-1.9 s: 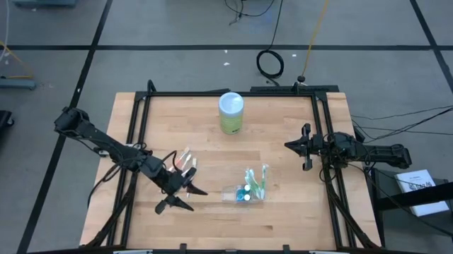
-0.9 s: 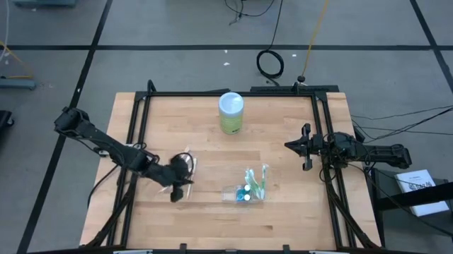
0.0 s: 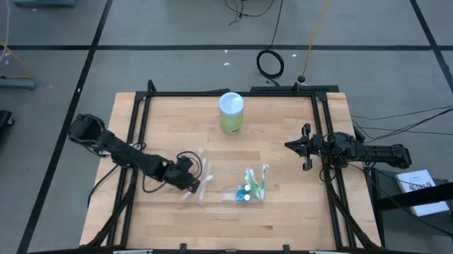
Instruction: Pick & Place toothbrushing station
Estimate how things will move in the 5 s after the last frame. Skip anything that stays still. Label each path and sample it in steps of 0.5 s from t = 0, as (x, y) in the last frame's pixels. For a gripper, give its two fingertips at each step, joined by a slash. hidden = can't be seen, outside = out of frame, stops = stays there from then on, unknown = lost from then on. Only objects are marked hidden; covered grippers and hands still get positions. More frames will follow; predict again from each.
orange and white toothbrush: (195, 166) (201, 165) (206, 164) (209, 158) (211, 151) (212, 150) (212, 150) (212, 151) stops
orange and white toothbrush: (197, 176) (201, 176) (205, 177) (206, 172) (207, 167) stops
orange and white toothbrush: (197, 187) (200, 187) (202, 187) (203, 182) (204, 177) (204, 176) (204, 176) (204, 175) (206, 174) (208, 173) (210, 171)
orange and white toothbrush: (205, 182) (208, 182) (212, 182) (217, 172) (223, 163) stops
robot's left gripper: (195, 180)/(195, 180) (209, 181)/(209, 181) (205, 211)/(205, 211) (212, 191)/(212, 191) (217, 174)/(217, 174) (211, 157)/(214, 161) (206, 150)/(208, 158) (204, 150)/(207, 158) (204, 155)/(206, 157) stops

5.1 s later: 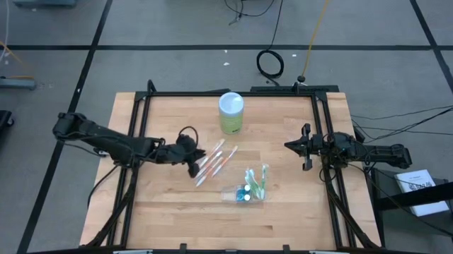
orange and white toothbrush: (211, 154) (211, 154) (211, 154) (211, 154) (210, 154) (205, 149) (199, 155) (198, 173) (204, 179) (208, 186) (213, 188)
robot's left gripper: (206, 154)/(206, 154) (218, 146)/(223, 153) (216, 140)/(222, 144) (220, 139)/(224, 143) (221, 142)/(221, 142) (224, 136)/(224, 136) (215, 146)/(215, 146) (218, 176)/(218, 176) (223, 176)/(223, 176) (224, 184)/(224, 184) (229, 187)/(229, 187)

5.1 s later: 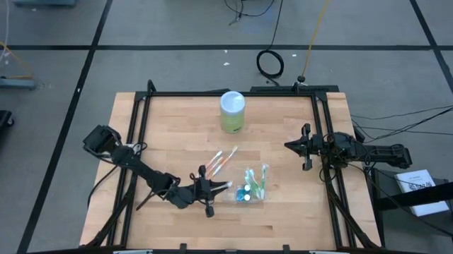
orange and white toothbrush: (214, 188) (224, 189) (240, 188) stops
robot's left gripper: (229, 187)/(229, 187) (226, 183)/(226, 186) (204, 220)/(194, 232) (194, 226)/(183, 238) (192, 226)/(184, 235) (186, 231)/(186, 231) (190, 227)/(190, 227) (205, 201)/(204, 201) (207, 171)/(207, 171) (212, 186)/(212, 186) (213, 179)/(213, 179)

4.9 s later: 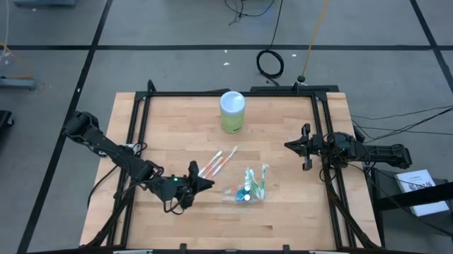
orange and white toothbrush: (207, 166) (207, 166) (207, 166) (207, 166) (207, 165) (206, 164) (206, 164) (206, 164) (217, 165) stops
orange and white toothbrush: (210, 171) (210, 171) (210, 171) (210, 171) (211, 171) (212, 171) (212, 171) (212, 171) (222, 175) stops
robot's left gripper: (213, 186)/(213, 186) (206, 155)/(206, 156) (212, 154)/(217, 162) (217, 147)/(223, 154) (218, 150)/(221, 154) (222, 150)/(222, 150) (215, 150)/(215, 151) (202, 152)/(203, 153) (206, 167)/(210, 170) (219, 157)/(223, 161) (224, 154)/(227, 159)
robot's right gripper: (284, 145)/(284, 145) (284, 145)/(284, 145) (284, 145)/(284, 145) (284, 145)/(284, 145) (284, 145)/(284, 145) (284, 145)/(284, 145) (284, 145)/(284, 145) (284, 145)/(284, 145) (284, 145)/(284, 145) (284, 145)/(284, 145) (291, 138)/(291, 138)

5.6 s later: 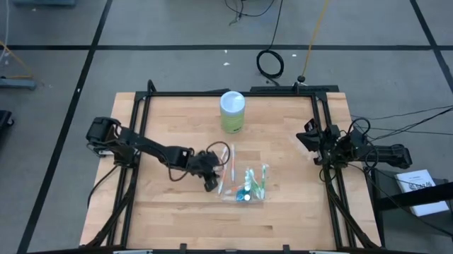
orange and white toothbrush: (233, 163) (235, 164) (239, 165) (239, 165) (239, 165) (239, 165) (243, 164) (249, 161) (249, 158) (248, 159) (250, 155)
robot's left gripper: (218, 170)/(219, 174) (224, 178)/(224, 178) (237, 168)/(237, 168) (221, 154)/(221, 154) (193, 140)/(193, 140) stops
robot's right gripper: (296, 136)/(296, 135) (296, 136)/(296, 135) (296, 136)/(296, 135) (287, 132)/(288, 132) (260, 150)/(261, 148) (244, 155)/(243, 147) (248, 157)/(247, 151) (257, 136)/(259, 131) (253, 144)/(257, 138) (246, 147)/(251, 142) (246, 145)/(252, 140)

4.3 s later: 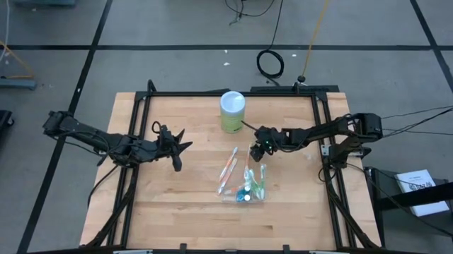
orange and white toothbrush: (248, 160) (249, 157) (257, 151) (263, 147) (263, 147) (264, 145) (265, 139) (264, 134) (251, 140) (241, 171) (232, 182)
robot's right gripper: (250, 147)/(255, 142) (245, 148)/(250, 143) (259, 139)/(265, 133) (261, 139)/(266, 135) (266, 134)/(272, 131) (265, 134)/(272, 132) (266, 128)/(268, 127) (255, 121)/(255, 121) (239, 136)/(239, 136) (225, 168)/(225, 168) (213, 182)/(213, 182)

